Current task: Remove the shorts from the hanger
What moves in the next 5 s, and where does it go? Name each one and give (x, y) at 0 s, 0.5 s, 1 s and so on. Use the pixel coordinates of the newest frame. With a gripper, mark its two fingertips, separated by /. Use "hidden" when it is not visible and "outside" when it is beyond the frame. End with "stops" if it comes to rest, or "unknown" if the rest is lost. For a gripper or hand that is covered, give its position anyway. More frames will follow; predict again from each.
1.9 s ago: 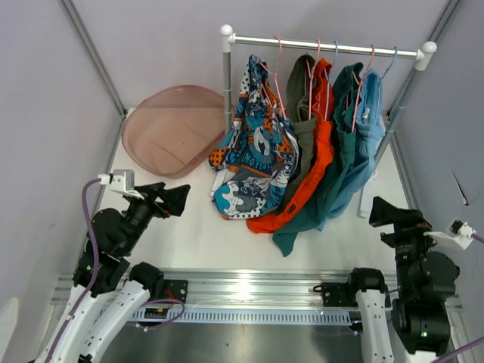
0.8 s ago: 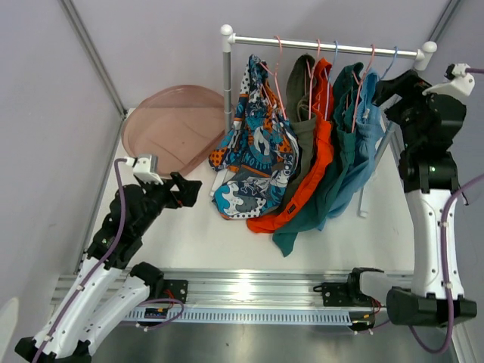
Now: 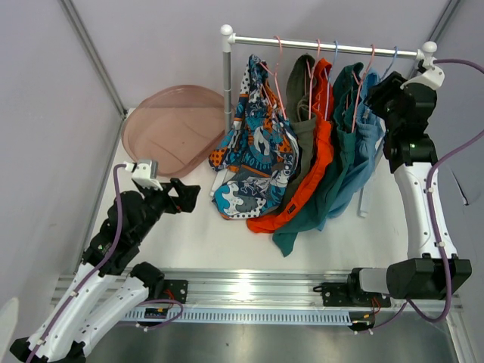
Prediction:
light blue shorts: (359, 155) (360, 156) (364, 156) (359, 178) (359, 188) (360, 183) (355, 185) (354, 185) (340, 197) (324, 237) (250, 260)
teal shorts: (327, 170) (327, 170) (327, 170) (327, 170) (327, 170) (327, 170) (327, 170) (327, 170) (327, 170) (330, 167) (336, 159)
blue wire hanger: (380, 95) (382, 96) (388, 97) (383, 127) (383, 139) (385, 136) (383, 141) (384, 146) (391, 168) (381, 127) (382, 85)
robot's left gripper: (173, 184)/(199, 186) (180, 186)/(205, 190) (220, 150)/(241, 167) (319, 203)/(335, 233) (355, 195)/(375, 226) (365, 213)/(365, 213) (344, 240)/(344, 240) (337, 262)/(337, 262) (357, 183)/(357, 183) (309, 261)/(309, 261) (241, 216)/(241, 216)
robot's right gripper: (372, 89)/(386, 96) (378, 94)/(378, 94) (386, 95)/(387, 95) (381, 124)/(382, 124) (383, 131)/(383, 132) (385, 128)/(385, 128) (382, 130)/(383, 130) (385, 131)/(385, 132) (391, 161)/(391, 162) (381, 110)/(382, 111) (380, 70)/(381, 70)

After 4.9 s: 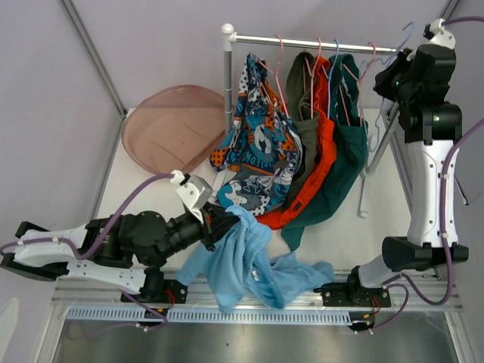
light blue shorts: (252, 263) (242, 242) (187, 180) (167, 132) (183, 130) (182, 140) (181, 148) stops
teal shorts: (336, 159) (336, 159) (336, 159) (336, 159) (336, 159) (336, 159) (336, 159) (336, 159) (333, 159) (332, 154) (338, 148)
blue wire hanger: (382, 83) (385, 91) (383, 95) (386, 89) (393, 87) (389, 93) (385, 97) (386, 93) (389, 89) stops
pink wire hanger: (355, 85) (358, 85) (358, 85) (358, 85) (358, 85) (358, 85) (358, 85) (358, 85) (358, 85) (359, 80) (364, 80)
robot's left gripper: (242, 214)/(242, 214) (226, 200)/(226, 200) (162, 128)/(162, 128) (147, 32)/(147, 32) (143, 34)/(143, 34) (144, 74)/(171, 69) (150, 95)/(181, 91) (157, 129)/(186, 126) (158, 132)/(186, 130) (165, 132)/(192, 133) (257, 153)/(276, 175)
robot's right gripper: (380, 77)/(380, 77) (375, 82)/(375, 82) (375, 96)/(402, 111) (384, 114)/(413, 130) (363, 141)/(390, 154) (367, 136)/(395, 148) (358, 107)/(382, 120) (353, 92)/(379, 104) (342, 98)/(363, 107) (346, 100)/(347, 100) (355, 90)/(356, 91)

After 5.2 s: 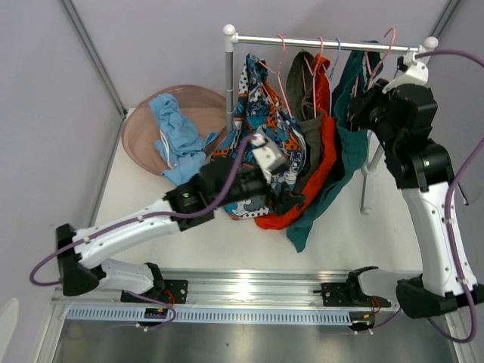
teal shorts: (340, 146) (339, 153) (339, 157) (329, 162) (324, 183) (302, 210) (252, 205) (208, 164) (188, 146) (178, 138) (178, 138)
orange shorts: (318, 160) (318, 160) (316, 160) (310, 156) (305, 155) (308, 150) (310, 146) (305, 152) (304, 155) stops
colourful patterned shorts: (259, 149) (259, 149) (259, 149) (257, 149) (254, 147) (255, 145) stops
blue wire hanger: (392, 91) (388, 94) (389, 91) (389, 87) (385, 86) (381, 86) (384, 92) (387, 100) (388, 95) (393, 94) (393, 93)
pink wire hanger: (366, 82) (368, 94) (365, 104) (371, 117) (388, 138) (376, 115) (367, 94) (362, 96) stops
robot's left gripper: (289, 169)/(306, 195) (340, 177)/(356, 203) (334, 204)/(334, 204) (326, 219)/(326, 219) (340, 160)/(340, 160) (318, 227)/(318, 227) (223, 148)/(223, 148) (159, 41)/(159, 41) (153, 40)/(155, 40) (153, 89)/(182, 86) (152, 132)/(181, 131)
robot's right gripper: (353, 100)/(353, 100) (349, 114)/(349, 114) (354, 111)/(354, 111) (356, 125)/(356, 125) (372, 141)/(373, 141) (359, 109)/(359, 110) (359, 83)/(360, 83) (350, 107)/(350, 108) (338, 126)/(363, 139) (352, 105)/(379, 117) (305, 99)/(328, 108)

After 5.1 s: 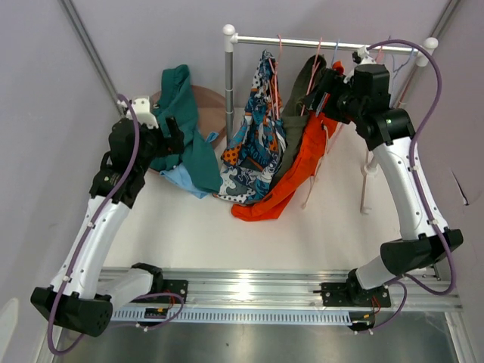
orange shorts: (304, 157) (304, 157) (306, 157) (314, 155) (331, 151) (335, 155) (335, 162) (333, 163) (312, 198) (257, 213) (178, 186)
olive green shorts: (296, 125) (296, 125) (297, 125) (299, 125) (304, 125) (305, 126) (306, 127) (305, 127) (305, 128) (308, 133) (303, 136)
blue wire hanger: (393, 92) (393, 92) (391, 92) (390, 94) (387, 98) (386, 102) (391, 95) (391, 90) (387, 84) (386, 92) (375, 99)
pink wire hanger: (361, 97) (367, 102) (370, 102) (372, 102) (372, 102) (372, 102) (375, 102) (378, 100) (379, 85) (383, 91) (375, 95)
blue wire hanger: (327, 79) (327, 79) (329, 80) (339, 81) (362, 82) (364, 87) (365, 101) (362, 116) (363, 129) (361, 105) (361, 96)
robot's left gripper: (153, 135)/(182, 133) (156, 143)/(185, 142) (159, 148)/(187, 147) (200, 145)/(225, 155) (296, 162)/(312, 188) (333, 184)/(339, 195) (323, 201)/(323, 201) (326, 215)/(326, 215) (332, 179)/(332, 179) (253, 167)/(253, 167) (174, 88)/(174, 88)
robot's right gripper: (305, 100)/(327, 108) (314, 96)/(329, 101) (316, 99)/(317, 99) (328, 97)/(328, 97) (344, 97)/(344, 98) (344, 104)/(344, 104) (350, 104)/(350, 104) (344, 116)/(344, 116) (344, 122)/(345, 122) (349, 100)/(349, 100) (347, 97)/(347, 97)

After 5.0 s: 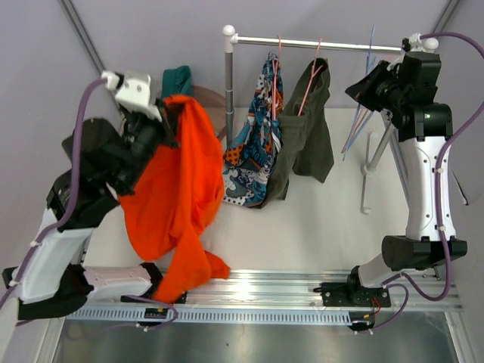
orange shorts: (178, 193) (180, 128) (181, 138) (181, 142) stops
olive green shorts: (303, 136) (303, 138) (303, 137) (302, 136) (302, 136) (301, 134) (301, 132) (307, 124) (314, 135) (315, 144) (311, 161)
blue wire hanger: (374, 98) (386, 102) (381, 93) (382, 92) (394, 94) (391, 93) (381, 94) (383, 99) (386, 101) (389, 101) (393, 99)
pink wire hanger: (374, 95) (380, 104) (373, 95) (372, 94) (386, 95) (384, 96) (374, 95) (378, 99) (384, 101) (387, 102) (392, 102)
blue wire hanger: (361, 95) (360, 112) (358, 96) (364, 101) (355, 102) (349, 99) (348, 97) (351, 100) (362, 100) (362, 100) (354, 102)
pink wire hanger: (312, 78) (313, 82) (312, 80) (312, 79) (312, 79) (310, 75) (310, 73) (321, 65) (333, 76) (337, 86) (338, 105)
robot's left gripper: (181, 102)/(181, 102) (152, 36)/(152, 36) (132, 29)/(135, 28) (151, 77)/(179, 74) (147, 109)/(180, 110) (163, 140)/(192, 143) (166, 144)/(194, 148) (232, 148)/(250, 169) (302, 165)/(314, 191) (314, 180)/(314, 180) (298, 221)/(298, 221)
robot's right gripper: (348, 91)/(349, 91) (346, 108)/(347, 109) (333, 129)/(354, 143) (346, 105)/(368, 117) (304, 84)/(324, 95) (294, 81)/(310, 90) (298, 89)/(298, 89) (313, 75)/(314, 75) (322, 92)/(322, 92) (326, 95)/(326, 95) (331, 96)/(331, 96)

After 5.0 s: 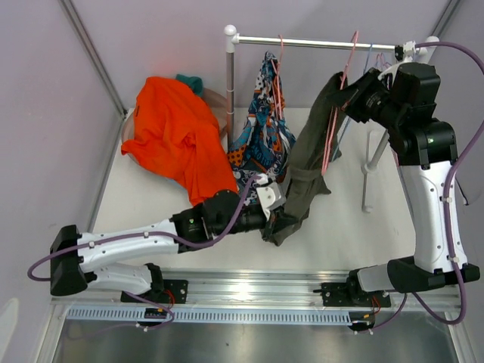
olive green shorts: (311, 159) (310, 183) (295, 216) (240, 200) (180, 126) (177, 120) (175, 116) stops
colourful patterned shorts: (261, 141) (261, 141) (261, 141) (261, 141) (261, 141) (261, 141) (261, 141) (261, 141) (261, 140) (265, 136) (271, 131)
blue wire hanger: (393, 98) (390, 101) (387, 103) (387, 102) (389, 100) (386, 101) (391, 102) (399, 100) (399, 99) (404, 101) (409, 102)
pink wire hanger: (392, 102) (391, 102) (385, 104) (385, 104) (387, 102) (383, 101) (385, 99) (390, 98) (391, 100) (398, 105) (405, 106)
blue wire hanger: (354, 102) (358, 99) (354, 96) (351, 98) (353, 102) (351, 100) (359, 97) (371, 93) (366, 93) (363, 97) (371, 95)
pink wire hanger: (338, 104) (339, 113) (341, 102) (341, 94) (342, 102) (339, 99) (346, 96) (351, 95) (342, 97) (335, 97) (346, 92)
pink wire hanger: (277, 78) (277, 78) (277, 78) (277, 78) (277, 78) (277, 78) (277, 78) (275, 78) (274, 73) (284, 63) (291, 59)
robot's left gripper: (299, 220)/(299, 220) (331, 186)/(331, 186) (296, 215)/(296, 215) (235, 160)/(235, 160) (142, 27)/(142, 27) (150, 81)/(172, 78) (144, 103)/(174, 100) (157, 148)/(185, 149) (159, 147)/(186, 149) (193, 132)/(218, 144) (271, 158)/(283, 179)
robot's right gripper: (331, 95)/(331, 96) (331, 109)/(331, 109) (332, 92)/(332, 92) (341, 78)/(341, 78) (336, 101)/(336, 101) (329, 109)/(348, 124) (292, 74)/(313, 83) (267, 90)/(284, 96) (270, 90)/(270, 90) (277, 80)/(277, 80) (287, 73)/(287, 73)

